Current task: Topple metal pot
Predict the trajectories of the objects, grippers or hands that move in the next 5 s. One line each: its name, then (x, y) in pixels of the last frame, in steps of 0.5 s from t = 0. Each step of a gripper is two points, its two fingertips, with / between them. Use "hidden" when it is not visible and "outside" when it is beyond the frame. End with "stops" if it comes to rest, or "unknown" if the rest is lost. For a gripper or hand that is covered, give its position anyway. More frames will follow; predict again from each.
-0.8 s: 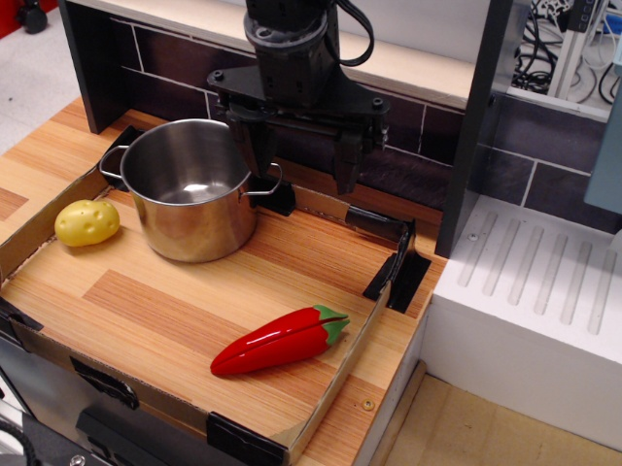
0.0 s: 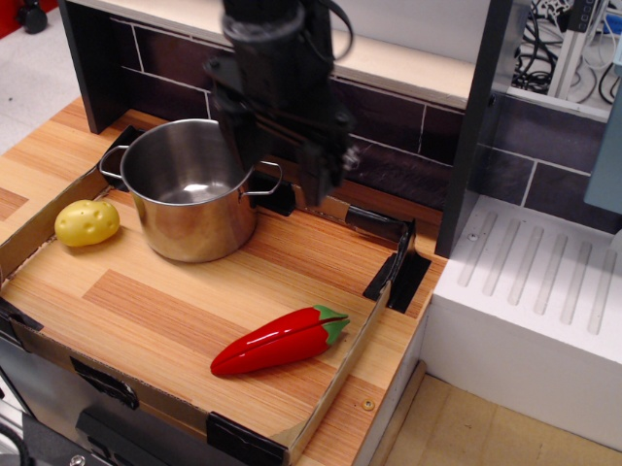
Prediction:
metal pot: (191, 190) (191, 190) (191, 190) (191, 190) (191, 190) (197, 194) (212, 201) (236, 212) (240, 216) (243, 217) (236, 210)
robot gripper: (244, 173)/(315, 204) (195, 144)/(248, 175) (175, 139)/(216, 170) (197, 168)/(237, 200) (219, 197)/(259, 229) (225, 203)/(246, 221) (236, 198)/(245, 208) (247, 182)/(256, 190) (244, 172)/(253, 180) (242, 163)/(254, 171) (224, 152)/(248, 163)

